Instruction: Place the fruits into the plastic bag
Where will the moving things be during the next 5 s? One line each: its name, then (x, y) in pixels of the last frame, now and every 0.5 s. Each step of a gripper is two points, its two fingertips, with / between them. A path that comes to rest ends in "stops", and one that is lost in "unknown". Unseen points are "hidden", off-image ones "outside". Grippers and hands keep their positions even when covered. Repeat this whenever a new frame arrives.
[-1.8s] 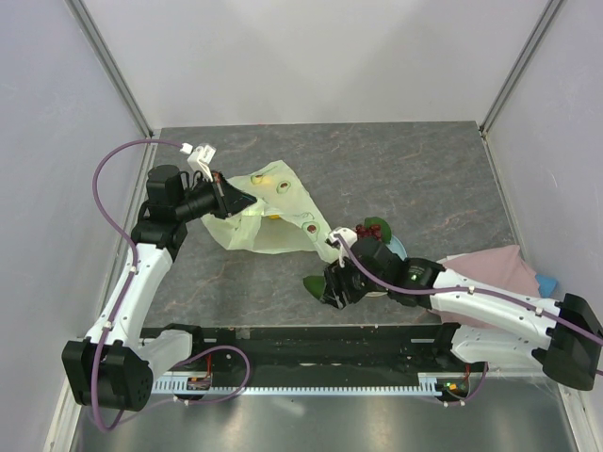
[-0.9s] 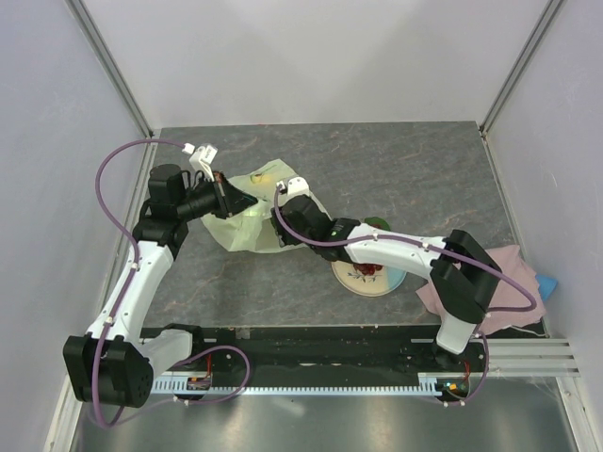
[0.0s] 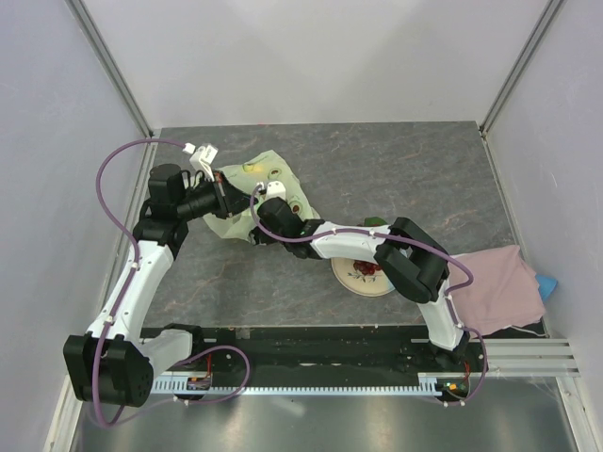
bunch of red grapes: (367, 250) (367, 250) (367, 250) (367, 250) (367, 250) (367, 250) (367, 250) (367, 250) (369, 251) (371, 252) (338, 236)
robot's right gripper: (250, 232)/(270, 226) (245, 229)/(267, 223) (256, 249)/(276, 236) (271, 246)/(293, 231) (363, 222)/(381, 224) (372, 236)/(385, 240) (368, 239)/(379, 242) (370, 240)/(374, 241) (373, 239)/(375, 240) (375, 241)/(376, 241) (351, 222)/(352, 222)

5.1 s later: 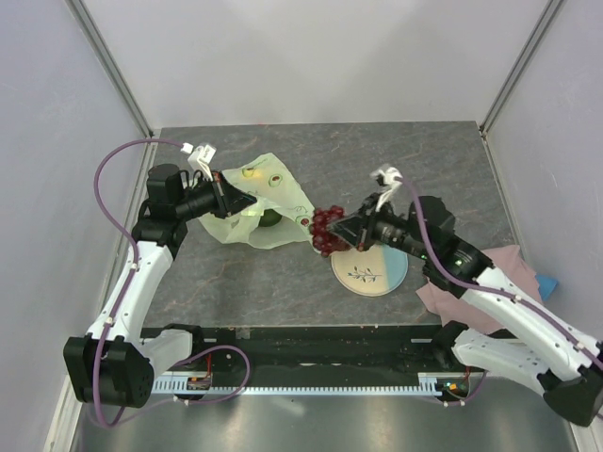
bunch of red grapes: (329, 231) (278, 244) (277, 226) (276, 210) (270, 208) (265, 224) (261, 223) (256, 222) stops
robot's right gripper: (328, 226)/(328, 225) (279, 235)/(279, 235) (277, 206)/(277, 206) (272, 194)/(272, 194) (260, 196)/(260, 196) (253, 219)/(253, 219) (236, 211)/(236, 211) (227, 213)/(237, 210) (240, 228)/(255, 222) (276, 239)/(294, 227) (312, 259)/(330, 245)

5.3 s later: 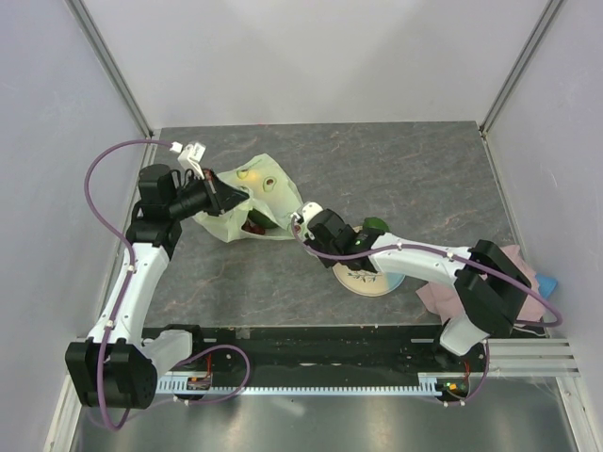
light green plastic bag: (253, 202) (239, 171) (264, 206) (270, 218) stops
dark green avocado: (262, 219) (264, 204) hidden hidden hidden hidden hidden hidden hidden hidden hidden
green lime: (376, 231) (376, 231) (376, 231) (376, 231) (376, 231) (376, 231) (377, 233) (383, 226) (343, 184) (261, 207) hidden
round orange: (249, 178) (244, 182) (281, 213) (282, 220) (284, 223) (284, 223) (284, 223) (284, 223) (284, 223) hidden (284, 223)
robot's left gripper: (247, 194)/(247, 194) (218, 137)/(218, 137) (203, 147)/(203, 147) (224, 175)/(224, 175) stops
robot's right gripper: (322, 253)/(323, 252) (295, 166)/(295, 166) (302, 153)/(302, 153) (293, 171)/(316, 158) (361, 165)/(391, 161) (367, 221)/(395, 220) (366, 229)/(391, 227) (371, 230)/(392, 228) (336, 181)/(357, 172) (241, 224)/(259, 205) (256, 204)/(278, 192)

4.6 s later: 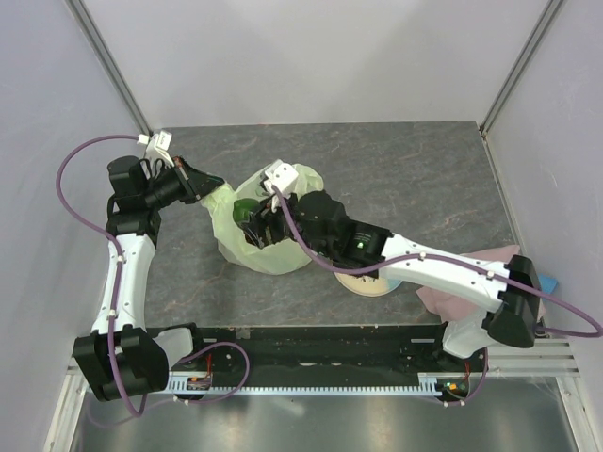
green lime: (248, 213) hidden hidden hidden (283, 238) stops
robot's right gripper: (241, 220)/(260, 202) (263, 206)/(285, 195) (284, 231)/(304, 220) (282, 235)/(303, 223) (280, 242)/(306, 228) (264, 233)/(289, 217) (245, 254)/(254, 232) (272, 231)/(283, 199) (353, 160)/(380, 154) (364, 201)/(387, 206) (338, 225)/(361, 231)

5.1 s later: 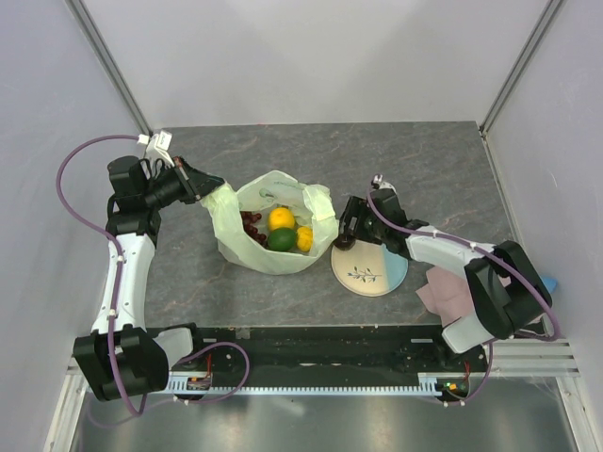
dark purple mangosteen: (344, 238) (344, 238) (345, 236) (352, 228) (364, 206) (319, 202) (262, 212) hidden hidden hidden hidden
robot's right gripper: (335, 227)/(358, 234) (336, 229)/(358, 236) (335, 233)/(355, 238) (343, 227)/(363, 233) (364, 197)/(385, 201) (299, 216)/(322, 202) (242, 208)/(268, 192) (268, 205)/(291, 195) (257, 240)/(277, 229) (253, 251)/(273, 240) (250, 243)/(274, 230)

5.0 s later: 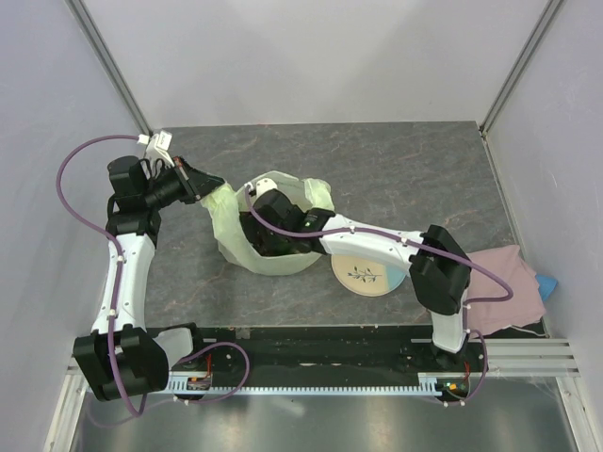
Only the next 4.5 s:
light green plastic bag: (272, 223) (273, 223) (273, 223) (273, 223) (273, 221) (280, 187) stops
robot's left gripper: (222, 179)/(222, 179) (222, 179)/(222, 179) (222, 179)/(222, 179) (222, 179)/(222, 179) (222, 175)/(222, 175) (212, 122)/(212, 122) (213, 130)/(220, 128) (187, 124)/(209, 121) (166, 152)/(194, 145) (170, 173)/(200, 169)
robot's right gripper: (250, 243)/(274, 230) (238, 236)/(256, 217) (289, 203)/(309, 183) (312, 212)/(334, 200) (314, 205)/(314, 205) (328, 123)/(328, 123) (326, 137)/(334, 135) (330, 128)/(360, 121) (405, 130)/(437, 136) (431, 166)/(466, 175)

